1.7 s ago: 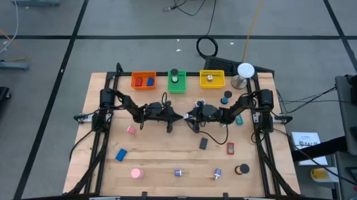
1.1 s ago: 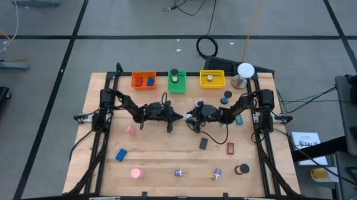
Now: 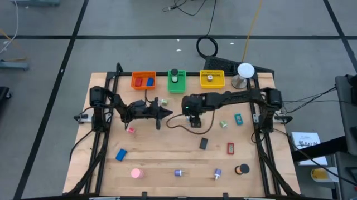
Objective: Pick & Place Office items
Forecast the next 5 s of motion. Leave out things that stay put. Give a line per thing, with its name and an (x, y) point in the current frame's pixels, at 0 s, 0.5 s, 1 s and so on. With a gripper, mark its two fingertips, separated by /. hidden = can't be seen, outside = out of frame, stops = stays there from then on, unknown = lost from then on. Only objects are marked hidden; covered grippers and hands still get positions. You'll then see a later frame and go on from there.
robot's right gripper: (189, 119)/(189, 110) (188, 119)/(188, 112) (188, 121)/(187, 114) (188, 122)/(188, 116) (189, 115)/(190, 111) (208, 83)/(210, 80) (213, 77)/(216, 75) (213, 77)/(217, 74) (213, 76)/(217, 73) (210, 73)/(211, 72) (208, 77)/(208, 77)

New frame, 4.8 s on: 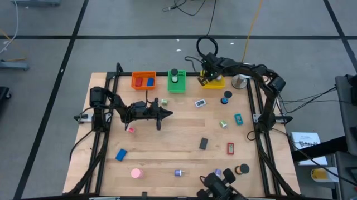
robot's right gripper: (207, 77)/(207, 77) (211, 77)/(212, 76) (214, 76)/(214, 76) (215, 74)/(215, 74) (218, 81)/(219, 80) (218, 79)/(218, 79) (219, 81)/(219, 81) (219, 78)/(219, 78) (216, 75)/(216, 74) (214, 91)/(214, 91) (205, 103)/(206, 98)

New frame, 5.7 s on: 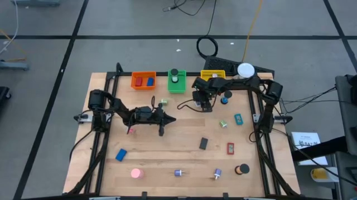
white eraser with dark label: (200, 103) (200, 103) hidden hidden hidden hidden (170, 117) stops
robot's left gripper: (176, 119)/(176, 120) (164, 114)/(164, 114) (162, 114)/(162, 115) (161, 114)/(162, 114) (161, 113)/(161, 113) (158, 108)/(158, 109) (158, 107)/(158, 107) (158, 108)/(159, 108) (166, 112)/(166, 112) (172, 114)/(173, 118) (169, 112)/(173, 120)
robot's right gripper: (201, 106)/(200, 98) (201, 107)/(201, 102) (198, 105)/(201, 99) (195, 104)/(200, 98) (195, 103)/(198, 100) (175, 111)/(176, 107) (170, 120)/(170, 115) (169, 121)/(169, 113) (180, 109)/(180, 108) (188, 108)/(188, 107) (189, 107)/(189, 106)

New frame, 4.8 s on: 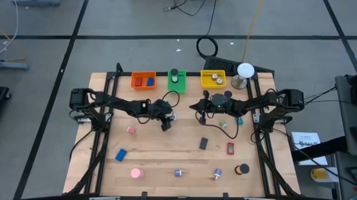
robot's left gripper: (171, 113)/(173, 119) (170, 114)/(173, 122) (170, 116)/(172, 122) (162, 106)/(165, 110) (142, 84)/(147, 86) (143, 79)/(148, 79) (143, 81)/(148, 81) (142, 80)/(147, 81) (141, 79)/(148, 80) (147, 79)/(151, 80) (163, 92)/(163, 93)

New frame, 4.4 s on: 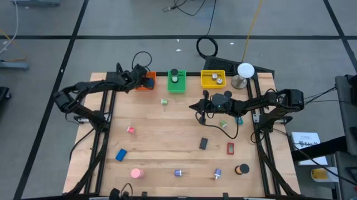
robot's left gripper: (143, 78)/(148, 79) (163, 89)/(163, 89) (166, 102)/(166, 102) (171, 112)/(171, 112) (172, 121)/(172, 121) (161, 126)/(162, 128) (143, 129)/(146, 133) (127, 130)/(134, 134) (121, 125)/(128, 129) stops

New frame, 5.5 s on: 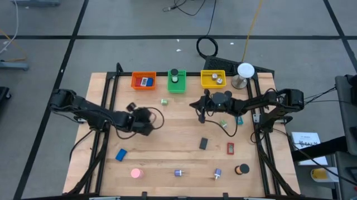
small pink thread spool: hidden hidden (171, 110) (172, 111) (172, 110) (174, 110) (182, 111) (188, 112) (190, 113) stops
robot's left gripper: (148, 110)/(151, 114) (167, 105)/(169, 109) (171, 108)/(173, 112) (171, 109)/(173, 113) (172, 109)/(174, 113) (171, 109)/(174, 114) (163, 107)/(167, 115) (164, 112)/(166, 116) (165, 114)/(165, 115) (159, 113)/(160, 113) (156, 110)/(156, 110)
robot's right gripper: (189, 104)/(189, 104) (189, 106)/(189, 105) (181, 111)/(184, 107) (171, 112)/(175, 107) (170, 110)/(173, 107) (170, 110)/(173, 107) (180, 111)/(183, 108) (185, 113)/(188, 110) (187, 113)/(190, 109) (188, 117)/(191, 111) (200, 114)/(201, 112)

